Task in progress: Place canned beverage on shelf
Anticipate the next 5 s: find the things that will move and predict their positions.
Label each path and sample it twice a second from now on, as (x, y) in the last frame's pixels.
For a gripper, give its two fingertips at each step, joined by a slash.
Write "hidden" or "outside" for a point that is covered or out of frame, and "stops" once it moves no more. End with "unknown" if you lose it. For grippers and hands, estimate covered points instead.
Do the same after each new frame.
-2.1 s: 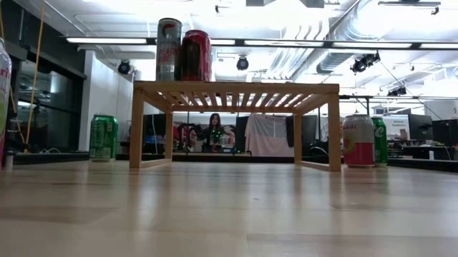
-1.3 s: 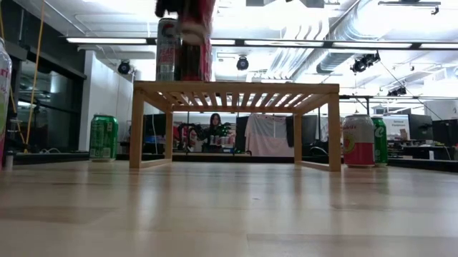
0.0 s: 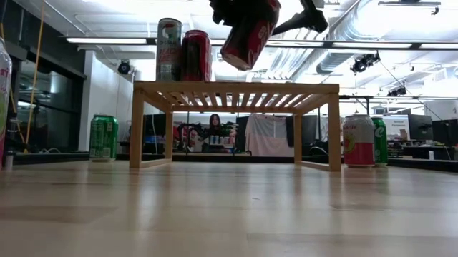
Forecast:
red Coca-Cola can: (250, 33) (249, 33) (248, 34) (266, 21) (262, 9) (244, 18) (239, 36) (234, 54) (228, 73) stops
robot's left gripper: (265, 30)/(277, 20) (264, 30)/(275, 21) (263, 32)/(274, 22) (240, 8)/outside outside outside outside outside outside stops
robot's right gripper: (245, 1)/(267, 36) (236, 11)/(259, 44) (237, 12)/(258, 42) (254, 3)/(272, 30) outside/(268, 15) (235, 5)/(250, 21) (216, 51)/(232, 62) (217, 65)/(233, 75) stops

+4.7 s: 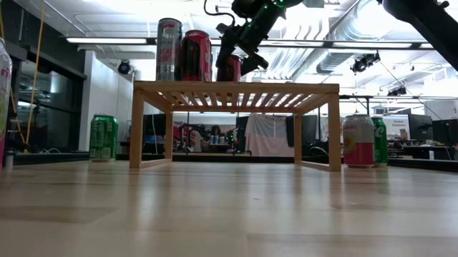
robot's right gripper: (218, 67)/(233, 79) (218, 68)/(233, 78) (216, 66)/(233, 79) (216, 51)/(232, 65) (247, 32)/(259, 45) (248, 36)/(259, 53) (250, 44)/(258, 58) (238, 57)/(248, 69) (229, 59)/(237, 72) (230, 61)/(234, 75) (228, 61)/(233, 74)

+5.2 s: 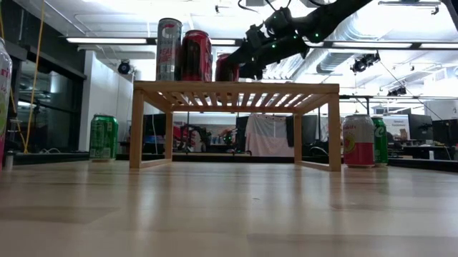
red Coca-Cola can: (227, 72) (220, 70) (213, 69) (209, 69) (207, 70) stops
robot's right gripper: (224, 62)/(228, 75) (222, 64)/(228, 73) (207, 54)/(213, 64) (202, 57)/(207, 68) (200, 60)/(206, 72) (201, 63)/(207, 74) (197, 63)/(204, 75) (197, 63)/(204, 75) (199, 63)/(207, 78) (213, 58)/(220, 73) (205, 54)/(210, 69)

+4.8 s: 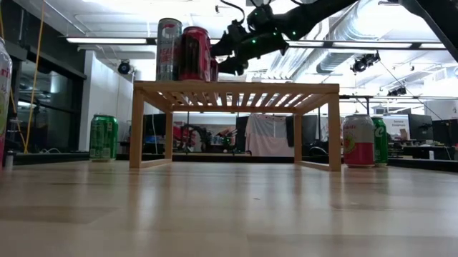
robot's right gripper: (205, 54)/(210, 69) (209, 53)/(214, 68) (222, 27)/(225, 44) (263, 6)/(256, 29) (283, 7)/(277, 35) outside/(305, 23) outside/(311, 15) outside/(308, 16) outside/(300, 30) (292, 8)/(294, 43) (292, 11)/(295, 45)

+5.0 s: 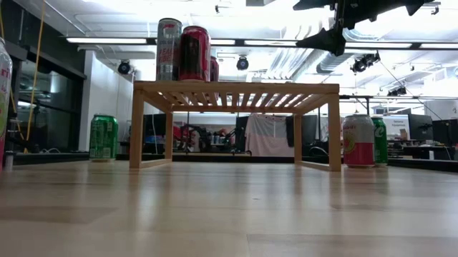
green soda can: hidden hidden hidden hidden hidden hidden hidden (210, 0) (218, 0) (218, 1) (228, 3)
robot's right gripper: (292, 11)/(295, 45) (292, 11)/(295, 45) (292, 10)/(295, 46) outside/(292, 36) outside outside outside outside outside/(212, 2) outside/(215, 4) outside/(219, 1)

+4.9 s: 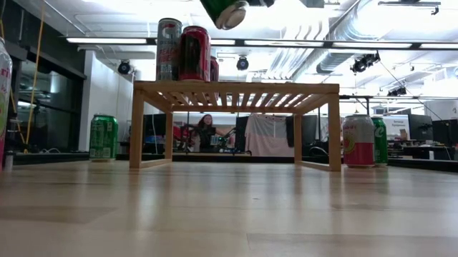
green soda can: (221, 2) (257, 6) hidden hidden hidden hidden (241, 0) (231, 5) (247, 18) (257, 26) (259, 28)
robot's left gripper: (205, 1)/outside outside outside outside outside outside outside outside (253, 13)/outside (270, 16)/outside (266, 16)/outside
robot's right gripper: outside/(216, 4) outside/(250, 11) (304, 30)/(310, 43) outside/(283, 2) outside outside outside outside outside/(273, 4) outside/(275, 27) (247, 4)/(273, 27)

